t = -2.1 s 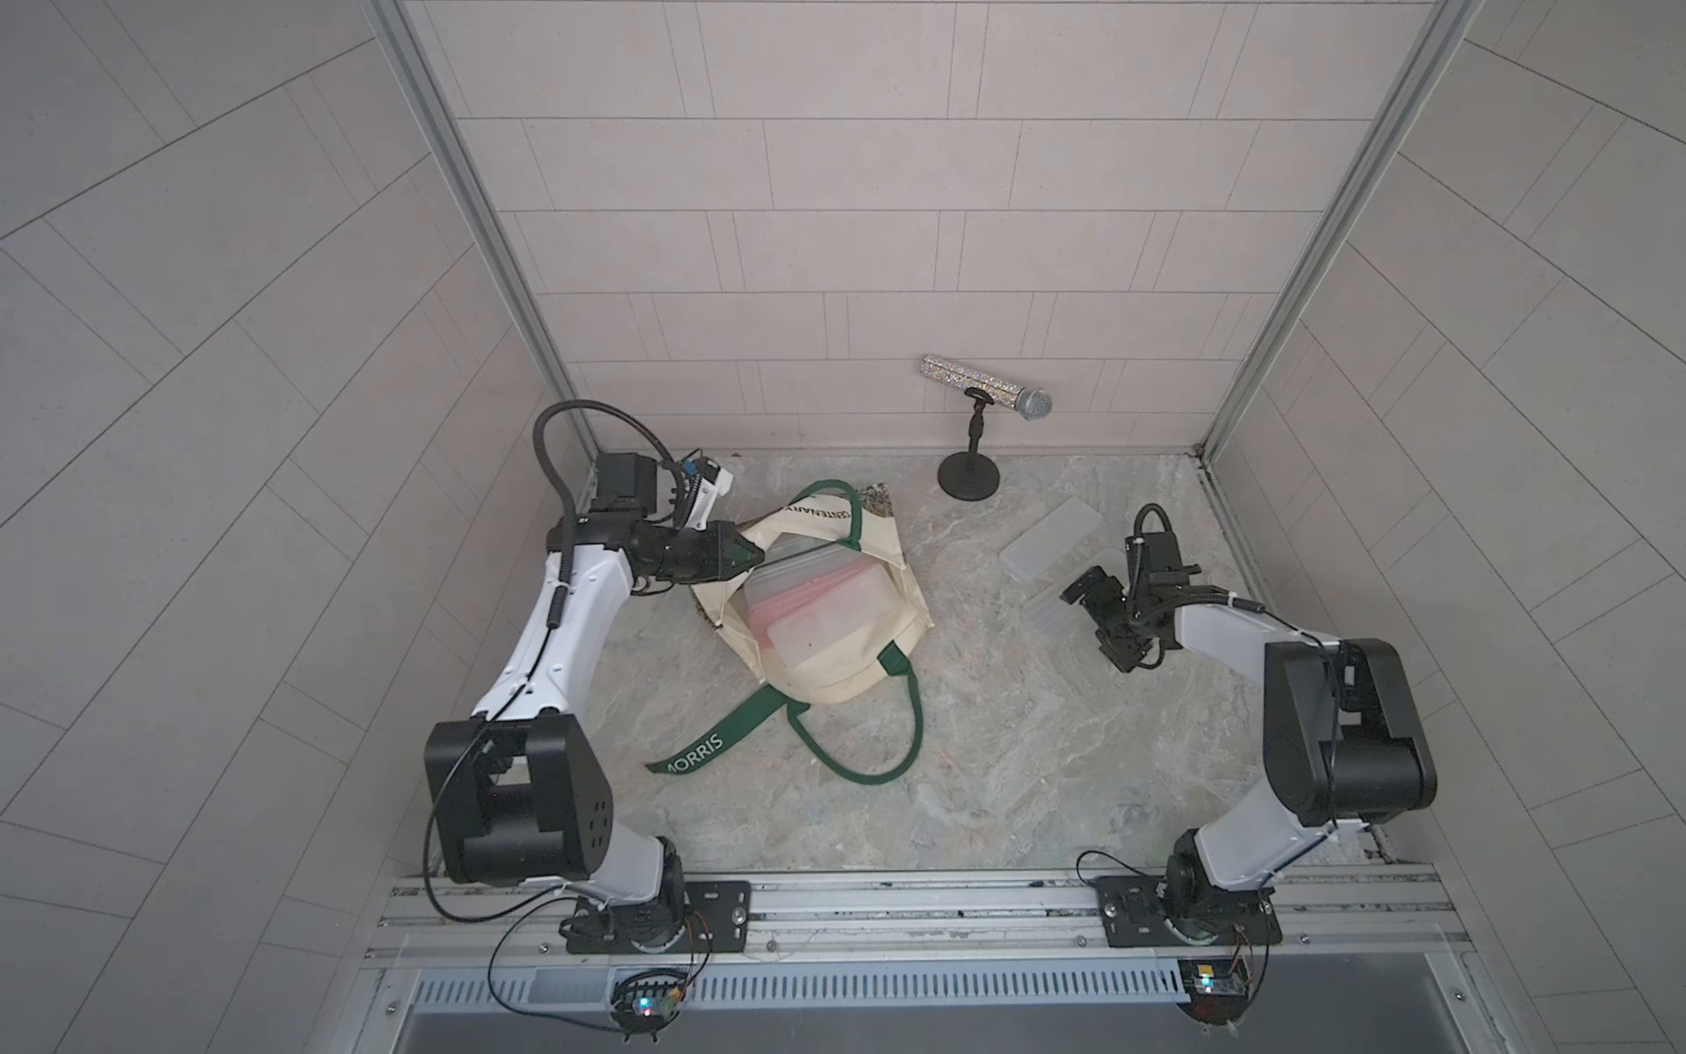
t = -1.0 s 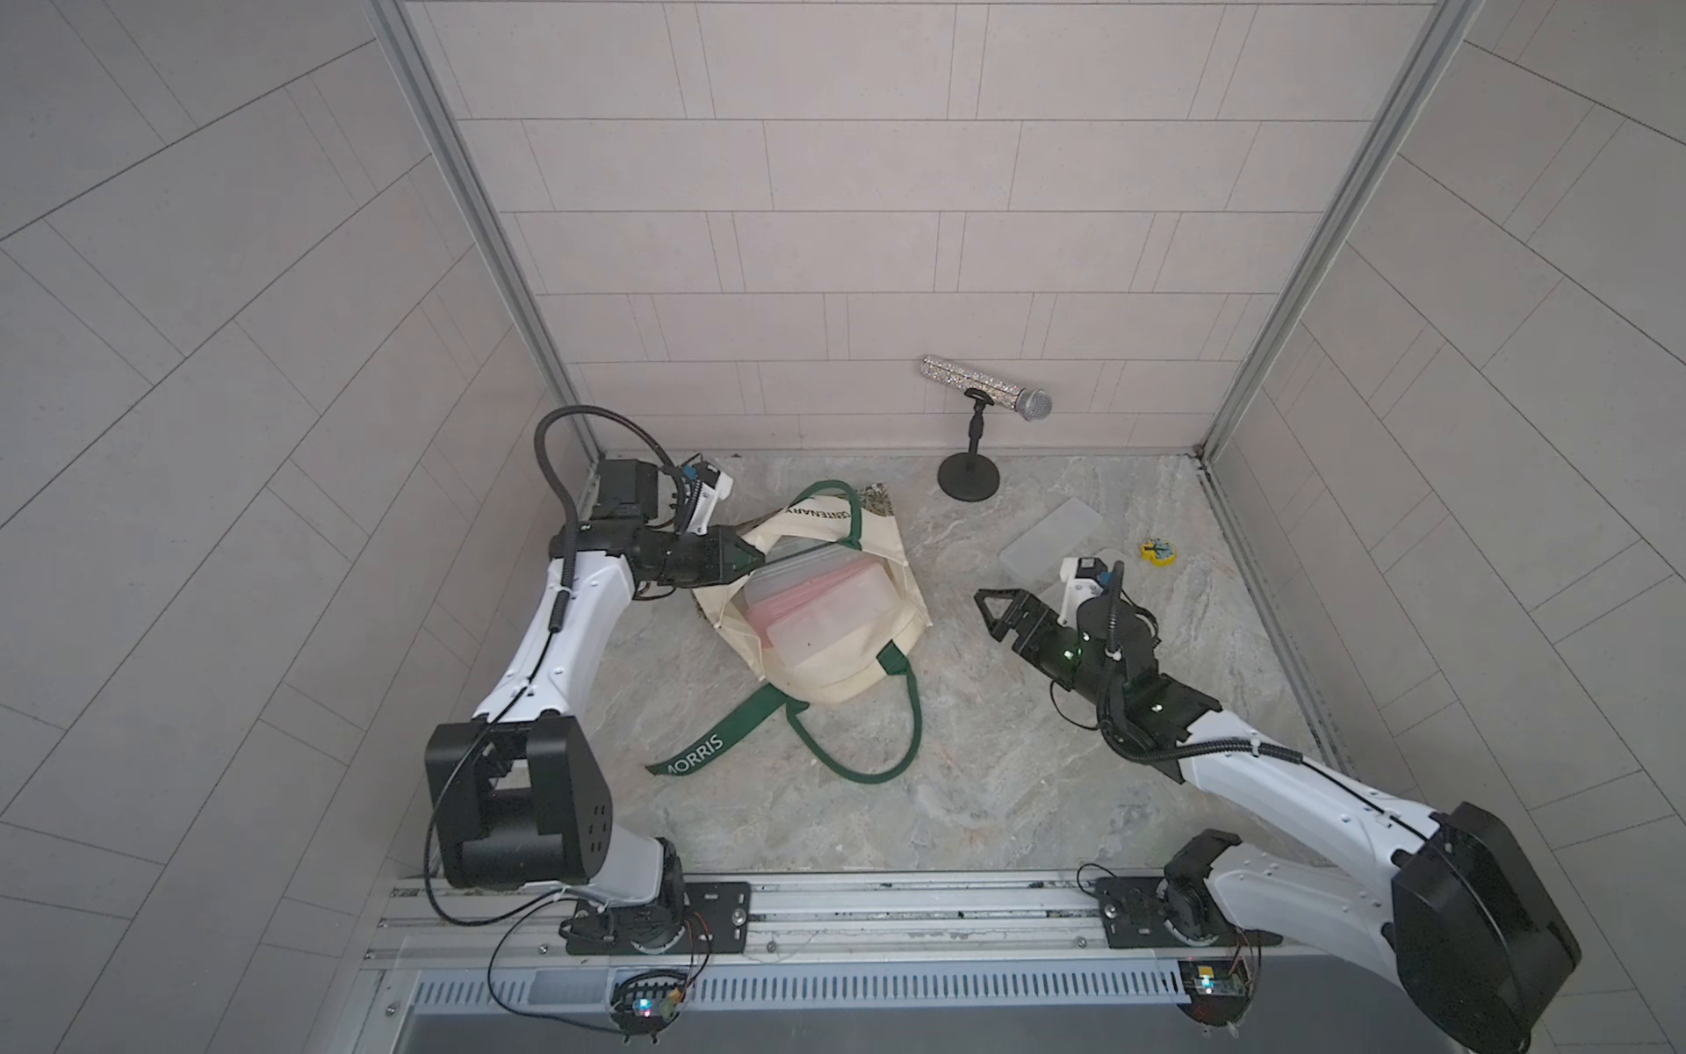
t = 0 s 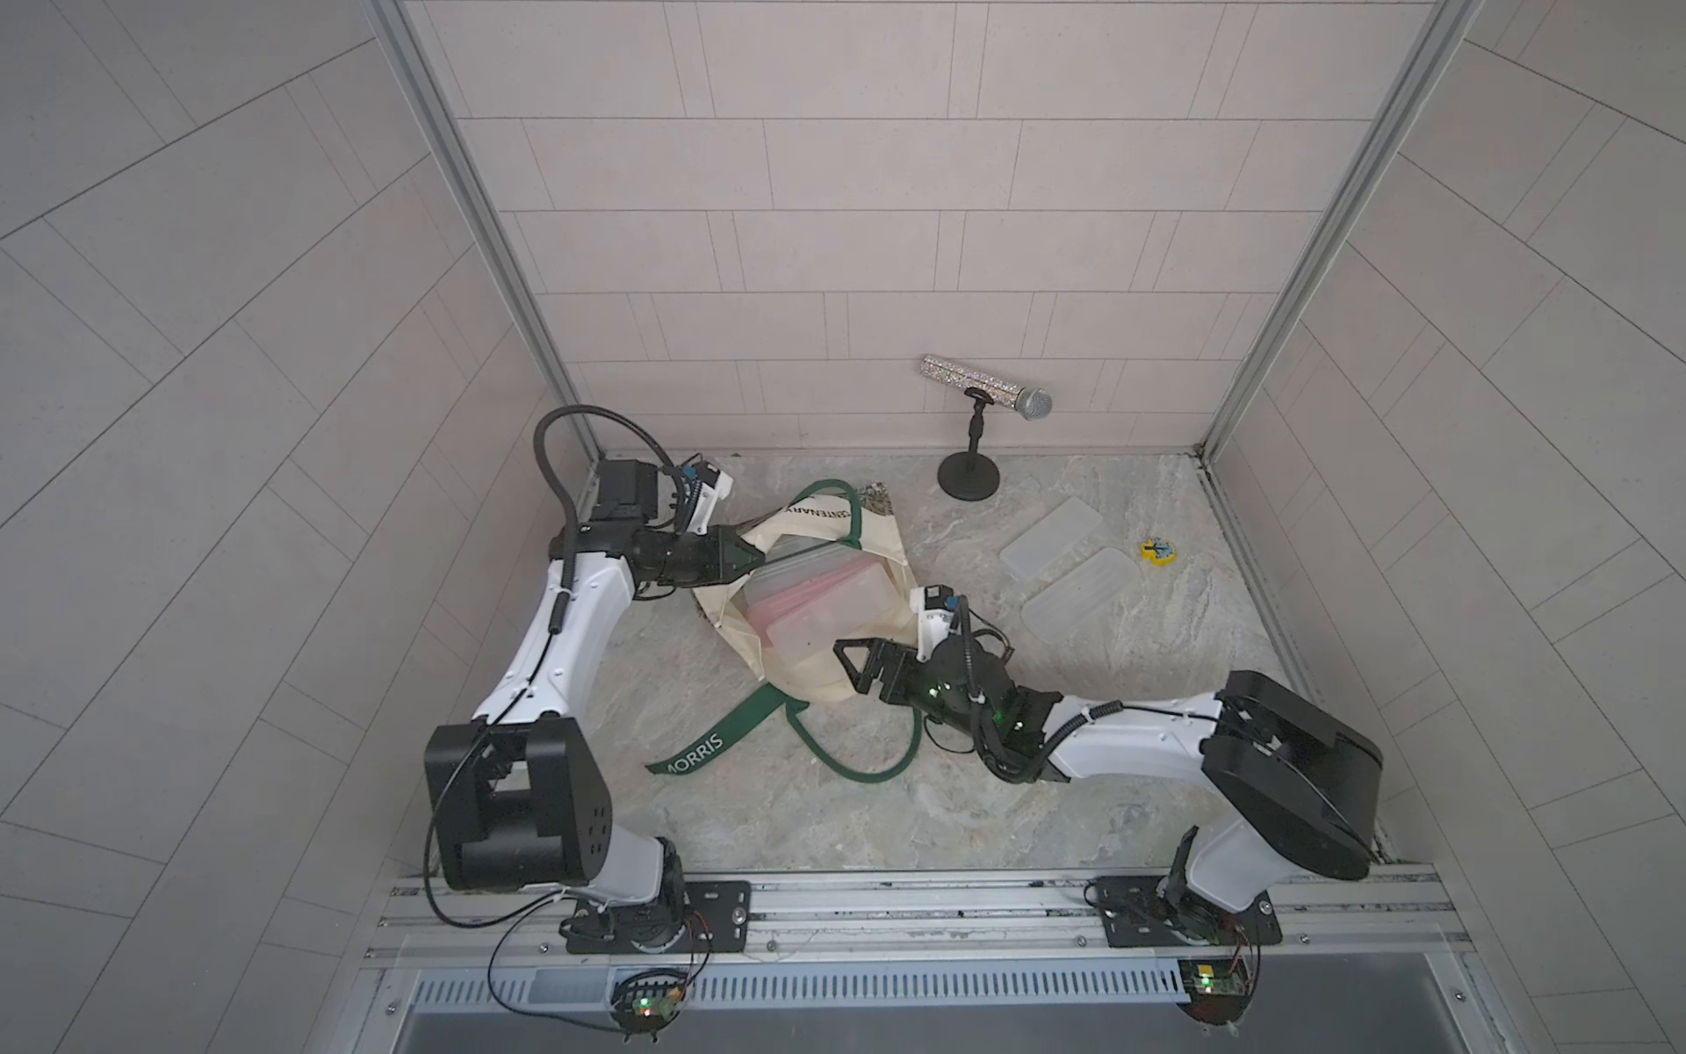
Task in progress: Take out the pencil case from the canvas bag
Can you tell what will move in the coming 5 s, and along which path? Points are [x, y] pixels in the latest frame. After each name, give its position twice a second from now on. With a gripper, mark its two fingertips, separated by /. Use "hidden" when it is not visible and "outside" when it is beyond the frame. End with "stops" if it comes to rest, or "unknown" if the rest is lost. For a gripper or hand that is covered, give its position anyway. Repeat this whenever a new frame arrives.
pale pink translucent pencil case: [833, 619] [833, 619] [833, 619] [833, 619] [833, 619] [831, 618] [833, 617] [843, 623] [858, 634] [878, 640] [899, 647]
right gripper: [835, 643]/[859, 693] [809, 639]/[829, 684] [795, 631]/[810, 672] [790, 621]/[801, 657] [788, 612]/[792, 640] [791, 602]/[791, 623] [798, 600]/[799, 618] [805, 610]/[811, 628] [817, 625]/[827, 643] [843, 642]/[852, 659] [869, 658]/[877, 674]

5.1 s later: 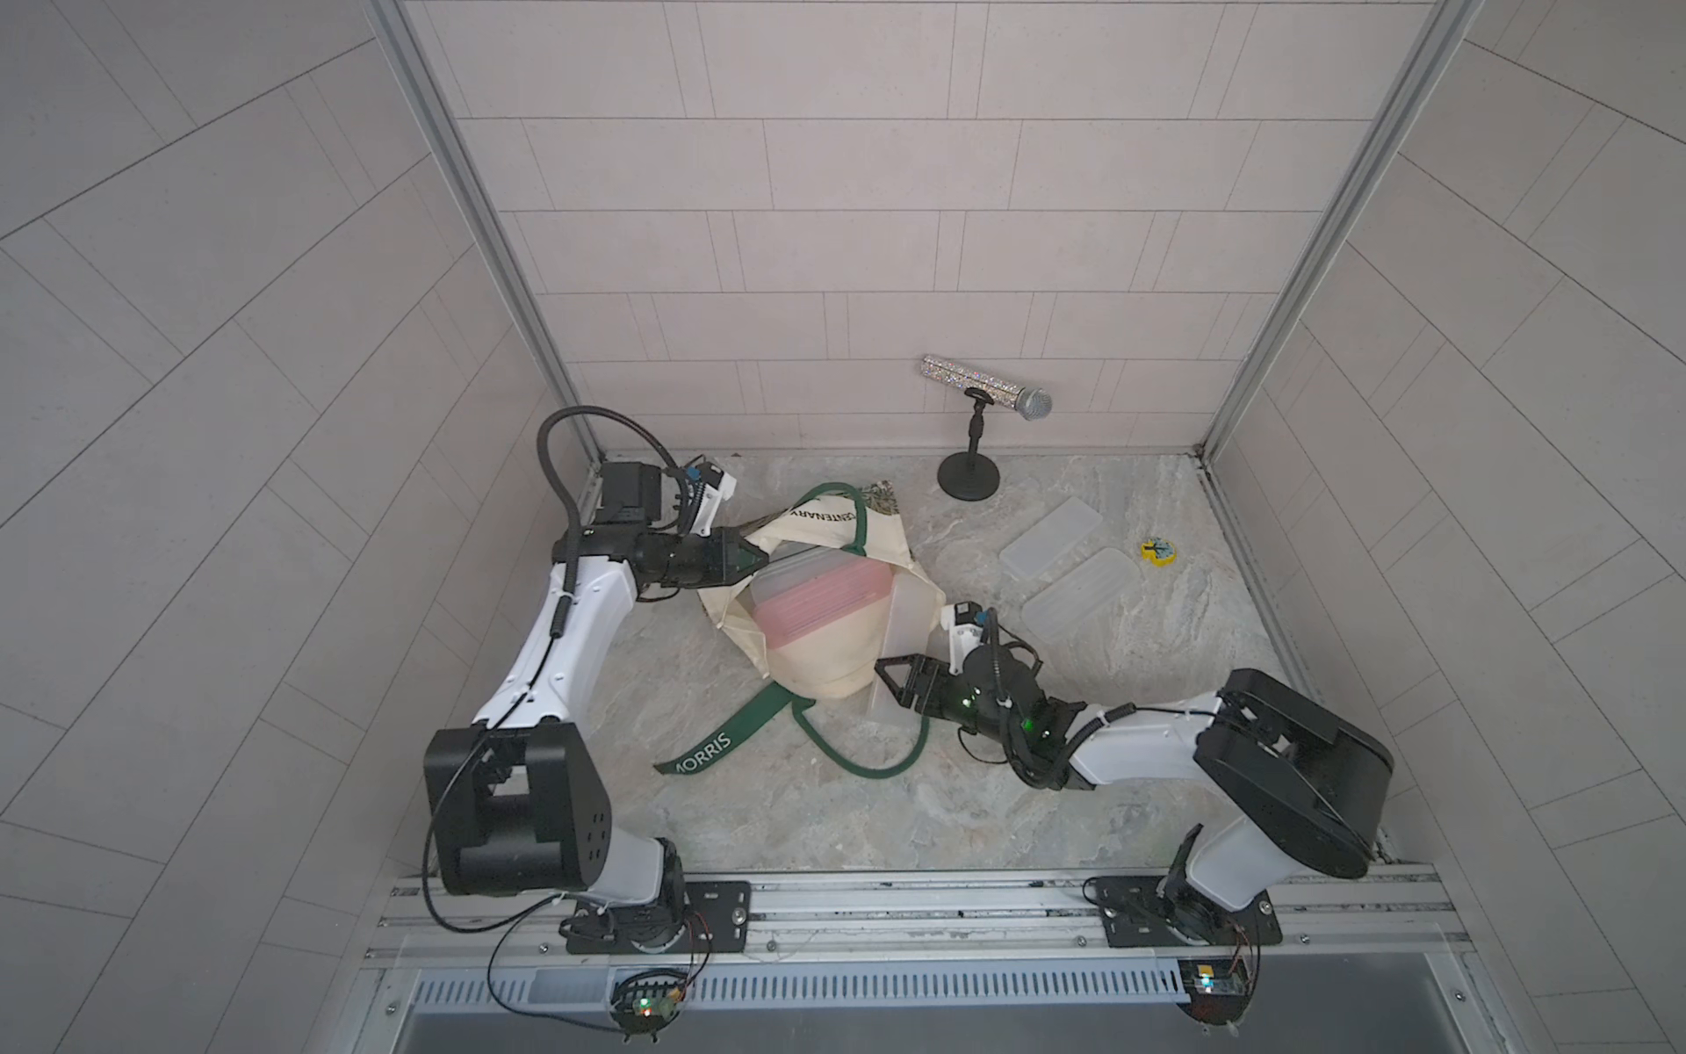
pale pink translucent pencil case: [904, 648] [982, 647] [1087, 648] [1139, 669] [1142, 667] [1137, 664] stops
right gripper: [875, 661]/[882, 677] [957, 649]/[963, 666] [1065, 646]/[1064, 670] [1112, 669]/[1104, 694] [1114, 667]/[1106, 686] [1106, 661]/[1098, 674] [1086, 659]/[1082, 673] [1075, 658]/[1098, 683] [1095, 654]/[1094, 685] [1031, 664]/[1033, 710] [946, 676]/[959, 741]

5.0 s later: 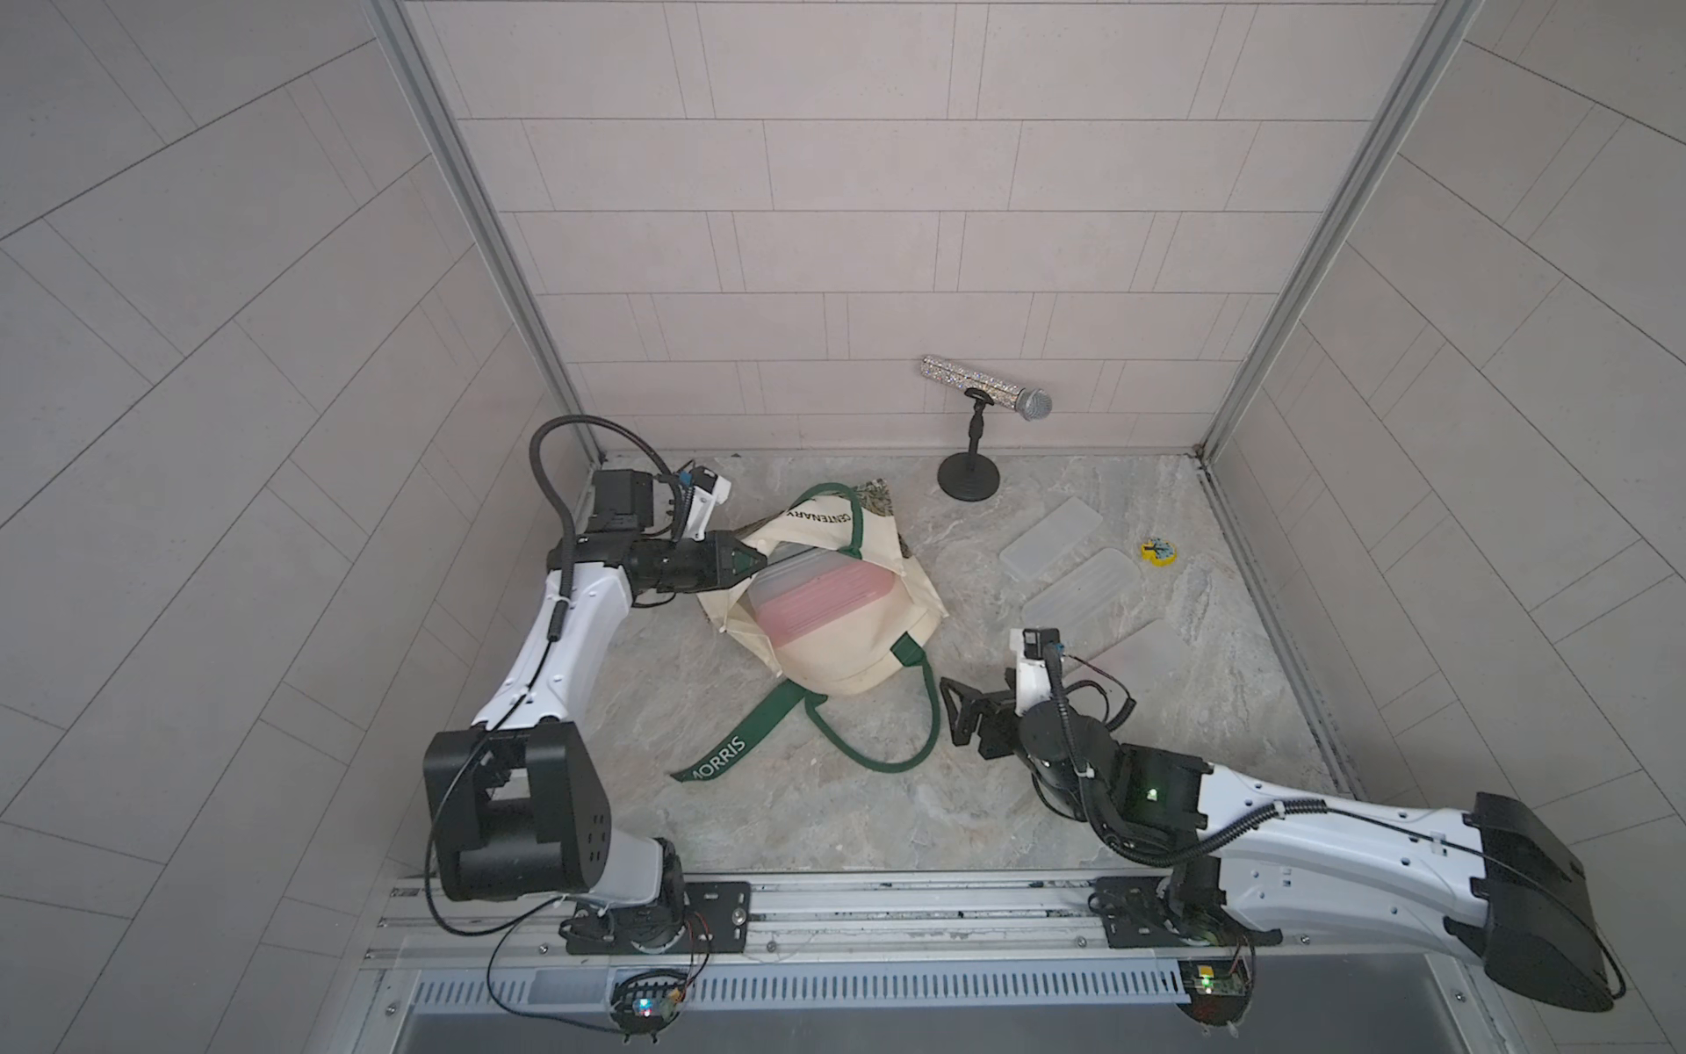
right gripper: [940, 677]/[954, 743] [848, 667]/[872, 733] [788, 672]/[811, 730] [792, 642]/[801, 694] [784, 624]/[786, 670] [782, 613]/[782, 654] [785, 603]/[785, 639] [785, 590]/[786, 621] [788, 586]/[793, 614] [790, 597]/[797, 622] [791, 614]/[800, 637]

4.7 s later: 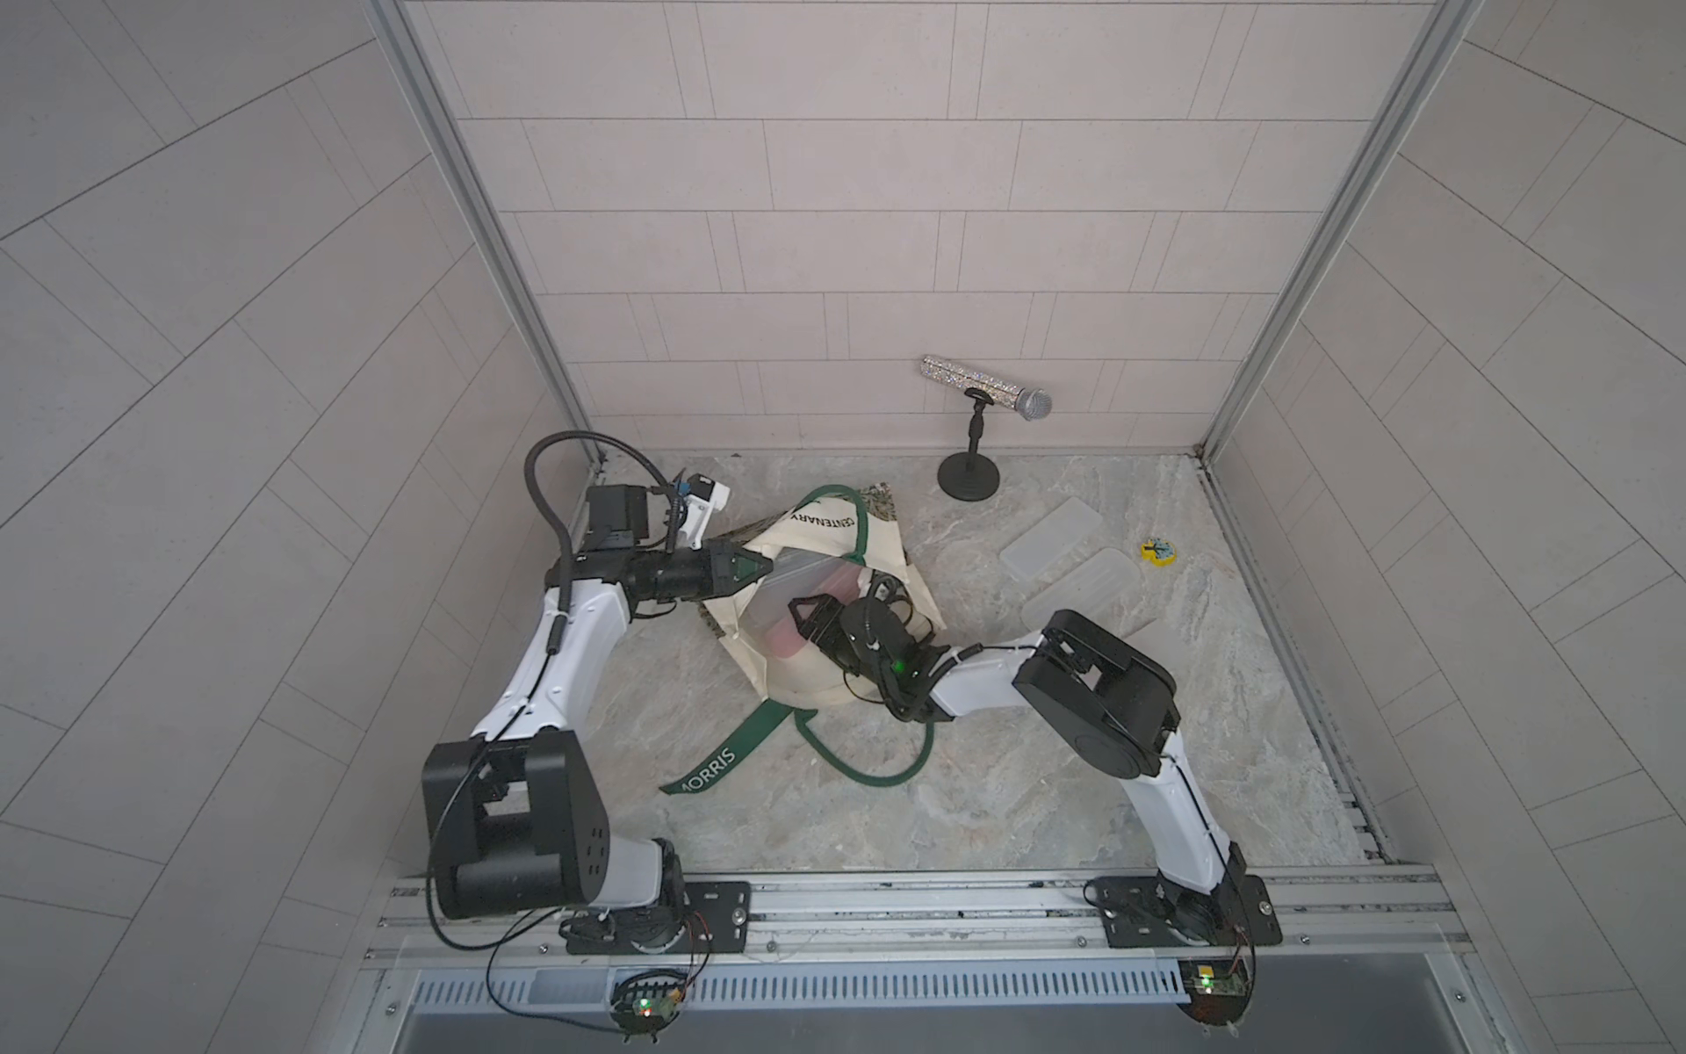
pink pencil case: [819, 617] [825, 625] [831, 634] [843, 642] [880, 649] [924, 647] [967, 635] [983, 618] [968, 596] [962, 584] [962, 584]
right gripper: [790, 601]/[798, 624] [792, 621]/[801, 644] [794, 642]/[805, 663] [804, 665]/[814, 683] [846, 681]/[855, 697] [889, 678]/[897, 694] [934, 663]/[940, 681] [950, 639]/[954, 660] [931, 611]/[937, 634] [919, 587]/[928, 618] [917, 572]/[929, 611]

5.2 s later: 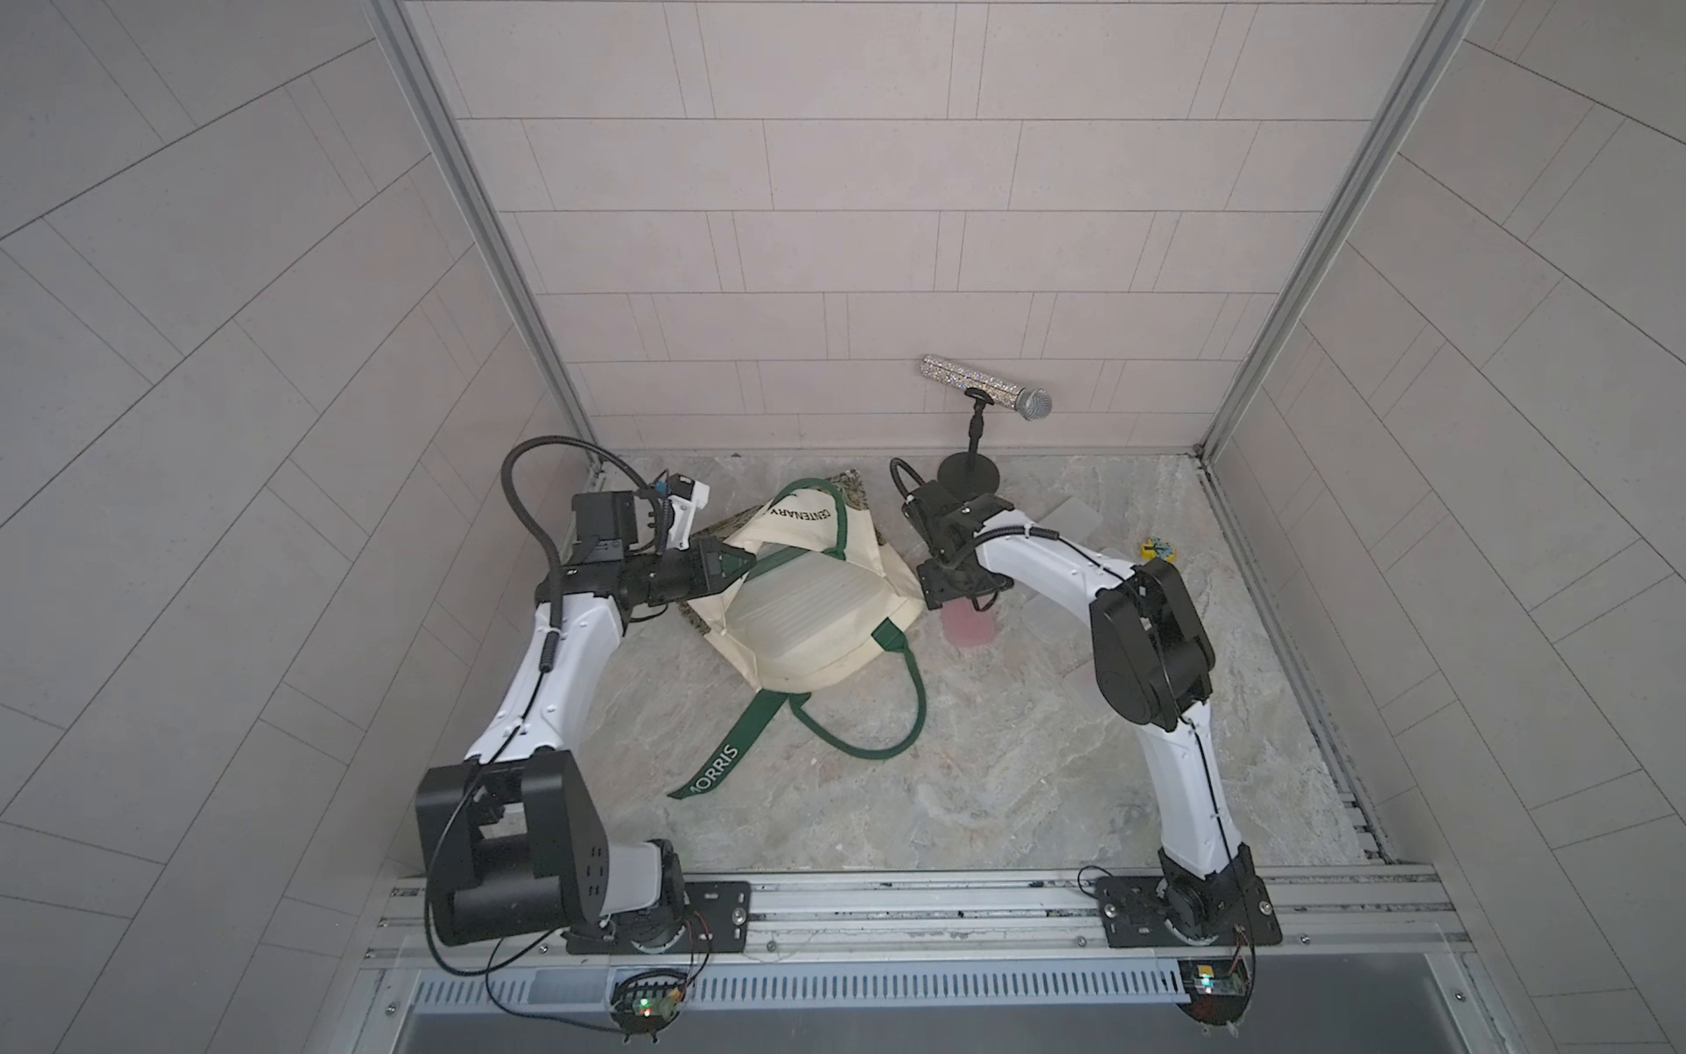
right gripper: [917, 569]/[930, 609] [919, 574]/[930, 619] [938, 574]/[940, 624] [906, 605]/[916, 658] [864, 636]/[884, 697] [824, 666]/[849, 730] [799, 680]/[821, 741] [790, 657]/[803, 716] [782, 637]/[788, 692] [781, 629]/[785, 677] [780, 620]/[783, 662]

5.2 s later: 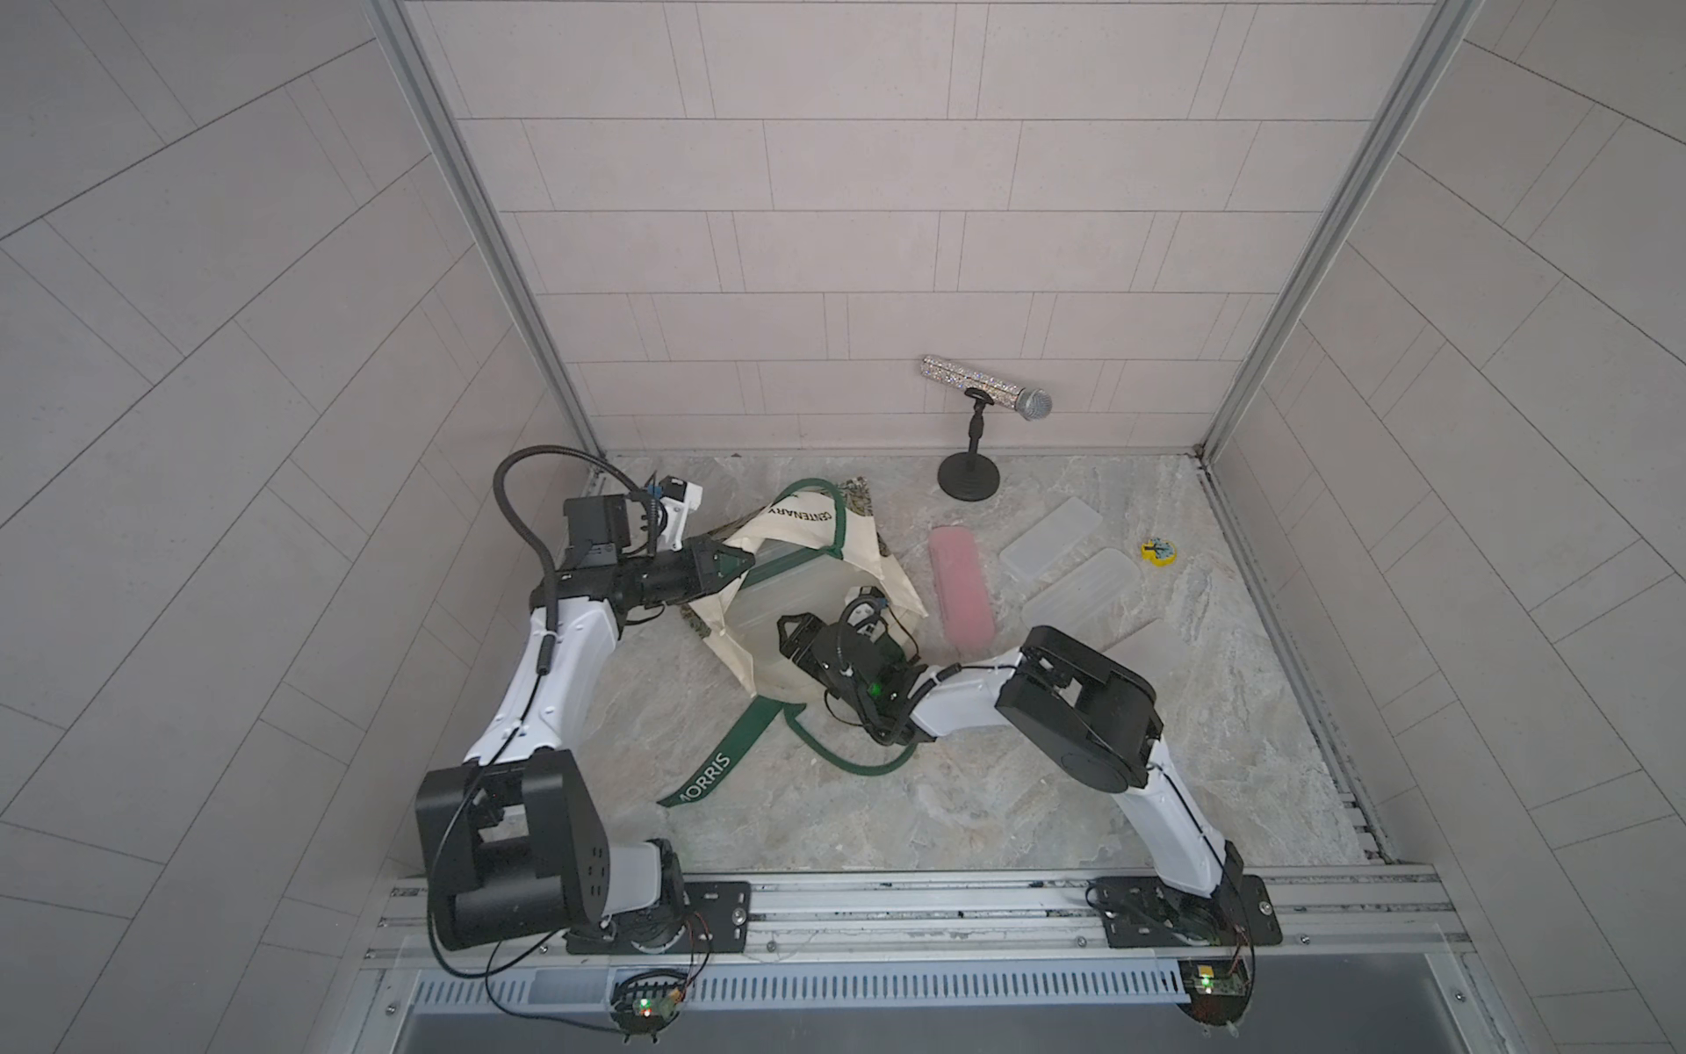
frosted clear pencil case: [801, 611] [801, 611] [802, 611] [804, 612] [807, 615] [810, 621] [816, 641] [830, 659] [864, 682] [924, 689] [985, 696]
right gripper: [780, 617]/[782, 656] [794, 609]/[797, 640] [798, 611]/[802, 637] [797, 614]/[803, 637] [793, 621]/[802, 643] [793, 632]/[803, 652] [804, 653]/[815, 671] [823, 670]/[833, 686] [853, 682]/[864, 696] [914, 689]/[924, 703] [974, 696]/[985, 711]

